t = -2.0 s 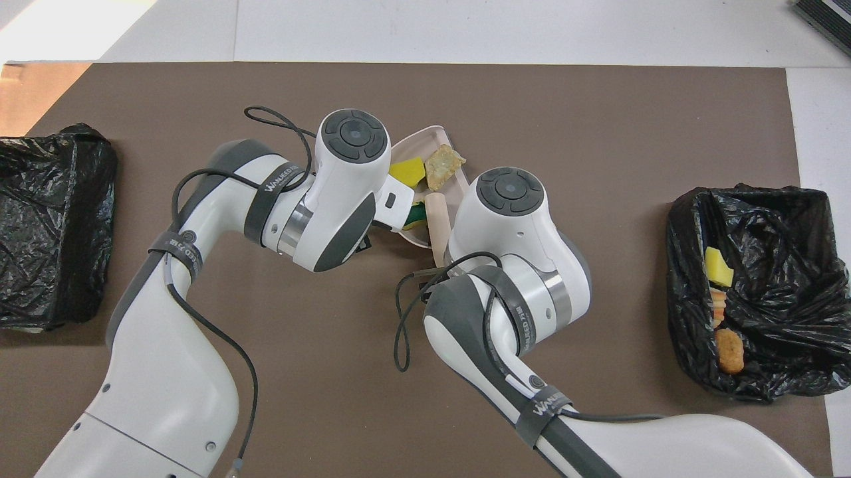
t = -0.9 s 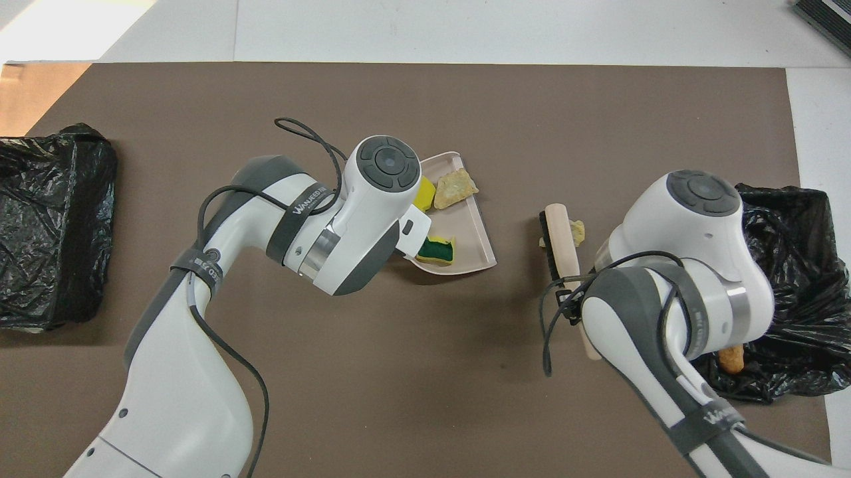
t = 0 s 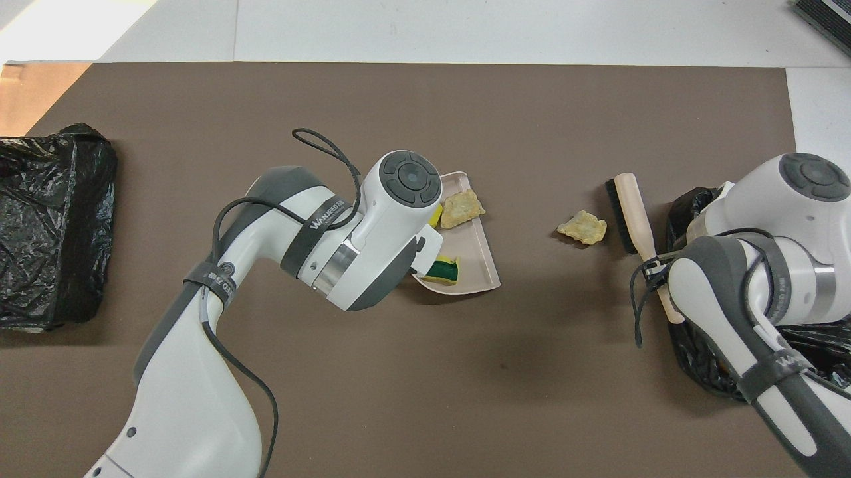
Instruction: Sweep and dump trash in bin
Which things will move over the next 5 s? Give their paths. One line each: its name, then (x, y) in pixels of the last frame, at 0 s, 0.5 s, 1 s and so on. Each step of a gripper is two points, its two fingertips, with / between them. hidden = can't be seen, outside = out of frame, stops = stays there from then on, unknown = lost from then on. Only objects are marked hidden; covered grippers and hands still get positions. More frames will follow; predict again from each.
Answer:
beige dustpan: (433, 236) (441, 244) (441, 245) (432, 243) (410, 236) (377, 223) (292, 199) (181, 197) (40, 210) hidden hidden
beige hand brush: (646, 246) (568, 266) (517, 283) (497, 290) (506, 301) (463, 367) (415, 405) (407, 431) (407, 441) (410, 438) (413, 434)
yellow sponge piece: (429, 215) hidden (437, 220) (429, 219) (406, 211) (377, 196) (295, 170) (186, 163) (35, 177) hidden hidden
green and yellow sponge: (440, 271) (449, 277) (444, 276) (430, 271) (407, 263) (375, 248) (288, 226) (176, 223) (23, 236) hidden hidden
larger bread piece: (461, 208) (469, 216) (470, 213) (466, 208) (445, 203) (417, 188) (335, 163) (228, 158) (78, 171) hidden hidden
smaller bread piece: (581, 228) (518, 239) (475, 251) (449, 254) (428, 248) (397, 235) (312, 213) (201, 209) (52, 223) hidden hidden
robot's left gripper: (358, 266)/(353, 249) (367, 275)/(362, 259) (368, 276)/(363, 260) (357, 266)/(354, 250) (334, 255)/(334, 239) (298, 235)/(298, 219) (212, 207)/(215, 190) (97, 198)/(101, 180) outside outside outside
robot's right gripper: (663, 283)/(650, 285) (591, 305)/(579, 309) (513, 339)/(500, 342) (519, 333)/(506, 337) (534, 353)/(519, 356) (478, 423)/(461, 424) (427, 455)/(411, 456) outside outside outside outside

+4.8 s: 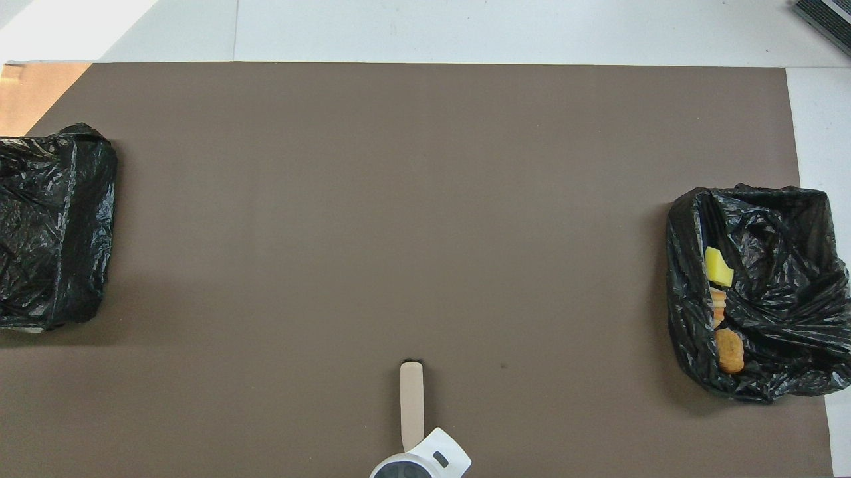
beige dustpan: hidden hidden hidden hidden (19, 220) (84, 213) (160, 183) (211, 165) (306, 168) (368, 187) (408, 208)
yellow sponge piece: hidden hidden (1, 203) (12, 267) (12, 267) (12, 267) (12, 267) (12, 267) hidden hidden (12, 267)
robot's left gripper: outside outside outside outside outside outside (66, 232)/(60, 214) (127, 232)/(117, 216) (252, 248)/(236, 237) (365, 277)/(347, 274) (399, 282)/(383, 280)
robot's right gripper: outside outside outside/(402, 477) (436, 472)/(389, 467) (470, 438)/(414, 427) (531, 399)/(469, 388) (601, 355)/(535, 339) (621, 336)/(554, 319) (682, 292)/(609, 281) (741, 239)/(665, 233) (751, 223)/(673, 221)

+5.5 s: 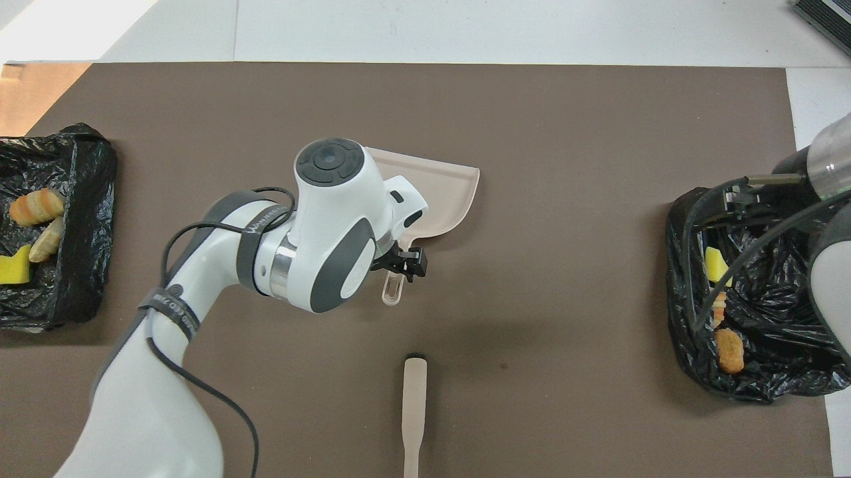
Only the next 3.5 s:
robot's left gripper: (407, 274)/(362, 270) (322, 228)/(268, 231) (231, 190)/(173, 190) (169, 186)/(111, 185) (169, 187)/(109, 183) (133, 187)/(69, 186) (98, 202)/(29, 202) (86, 236)/(10, 238)

